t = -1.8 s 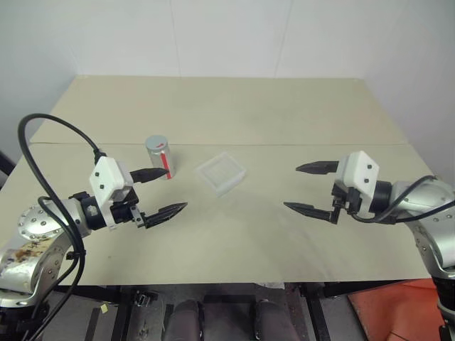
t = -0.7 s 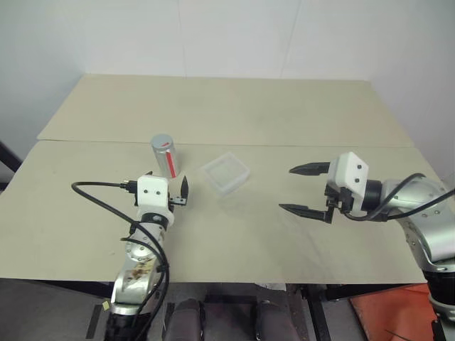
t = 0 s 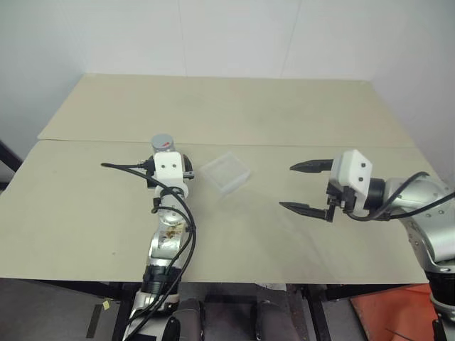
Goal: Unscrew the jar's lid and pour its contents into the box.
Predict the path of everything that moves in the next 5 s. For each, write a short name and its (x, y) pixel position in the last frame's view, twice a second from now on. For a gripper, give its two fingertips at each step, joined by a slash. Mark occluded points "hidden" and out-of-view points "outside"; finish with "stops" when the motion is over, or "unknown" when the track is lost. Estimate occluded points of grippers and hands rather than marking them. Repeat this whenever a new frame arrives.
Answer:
silver jar with red stripe: (166, 158) (166, 158) (167, 157) (166, 149) (160, 145) (177, 155) (206, 162) (214, 160) (214, 160) (217, 174) (220, 200)
grey lid with red arrow: (162, 141) (162, 141) (163, 140) (163, 131) (156, 123) (173, 131) (204, 138) (213, 137) (213, 137) (217, 152) (222, 178)
left gripper: (153, 155)/(184, 154) (153, 154)/(185, 151) (155, 154)/(182, 151) (154, 147)/(176, 144) (154, 139)/(172, 141) (178, 145)/(192, 158) (208, 151)/(220, 169) (215, 148)/(226, 167) (215, 148)/(227, 167) (220, 161)/(229, 183) (224, 186)/(230, 211)
right gripper: (289, 168)/(279, 202) (290, 168)/(279, 203) (290, 168)/(279, 203) (290, 166)/(278, 201) (282, 154)/(270, 191) (254, 130)/(240, 166) (222, 115)/(205, 147) (210, 121)/(192, 150) (206, 124)/(192, 147) (204, 138)/(199, 165) (200, 168)/(215, 199)

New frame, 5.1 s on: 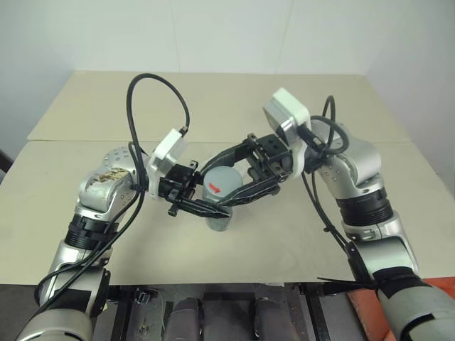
silver jar with red stripe: (220, 203) (215, 186) (209, 168) (213, 160) (215, 158) (204, 164) (197, 166) (202, 175) (196, 164) (206, 155) (210, 155)
grey lid with red arrow: (223, 182) (215, 164) (207, 146) (211, 138) (213, 136) (203, 143) (196, 145) (200, 154) (194, 142) (204, 133) (208, 133)
left gripper: (225, 189)/(230, 215) (218, 172)/(226, 194) (210, 155)/(222, 172) (211, 149)/(223, 165) (212, 147)/(224, 163) (203, 153)/(215, 170) (198, 155)/(211, 172) (203, 164)/(215, 182) (197, 153)/(209, 168) (204, 144)/(217, 158) (206, 145)/(219, 161)
right gripper: (200, 173)/(217, 204) (212, 148)/(212, 176) (225, 123)/(207, 148) (219, 117)/(194, 140) (215, 117)/(188, 139) (216, 127)/(191, 153) (237, 123)/(211, 148) (237, 123)/(214, 146) (252, 115)/(228, 137) (225, 120)/(200, 143) (215, 118)/(187, 139)

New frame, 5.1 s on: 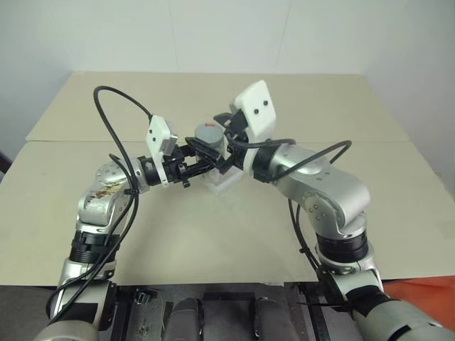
silver jar with red stripe: (210, 156) (208, 157) (204, 161) (198, 163) (202, 166) (210, 168) (210, 168) (210, 168) (196, 163) (183, 157) (179, 142)
grey lid with red arrow: (209, 134) (207, 135) (203, 139) (198, 141) (201, 145) (210, 147) (210, 147) (209, 144) (233, 156) (258, 168) (273, 175)
left gripper: (207, 146)/(219, 161) (206, 146)/(218, 163) (203, 150)/(215, 166) (200, 153)/(213, 168) (203, 156)/(216, 172) (212, 158)/(223, 175) (212, 158)/(223, 175) (212, 159)/(223, 176) (198, 155)/(210, 169) (183, 150)/(197, 162) (180, 137)/(194, 144)
right gripper: (213, 117)/(185, 139) (215, 121)/(189, 143) (221, 127)/(197, 153) (241, 130)/(217, 152) (239, 138)/(218, 162) (220, 132)/(201, 160) (213, 131)/(193, 156) (207, 134)/(193, 154) (235, 141)/(220, 159) (263, 149)/(248, 165) (283, 154)/(262, 168)

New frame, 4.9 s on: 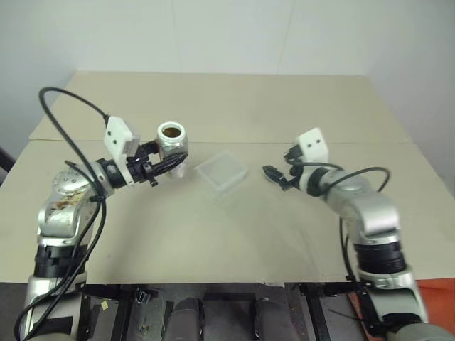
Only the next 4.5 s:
silver jar with red stripe: (173, 150) (201, 112) (209, 113) (204, 118) (182, 128) (173, 152) (168, 158) (166, 158) stops
left gripper: (174, 143)/(188, 153) (205, 113)/(215, 107) (214, 115)/(223, 108) (208, 121)/(217, 113) (173, 126)/(190, 119) (162, 148)/(182, 147) (153, 156)/(185, 159) (145, 176)/(171, 192) (134, 167)/(146, 204) (140, 168)/(148, 206)
right gripper: (284, 155)/(262, 167) (276, 151)/(263, 172) (270, 148)/(259, 171) (265, 146)/(253, 167) (265, 146)/(253, 166) (265, 147)/(252, 167) (265, 147)/(252, 168) (270, 154)/(256, 176) (278, 160)/(267, 187) (281, 159)/(270, 188)

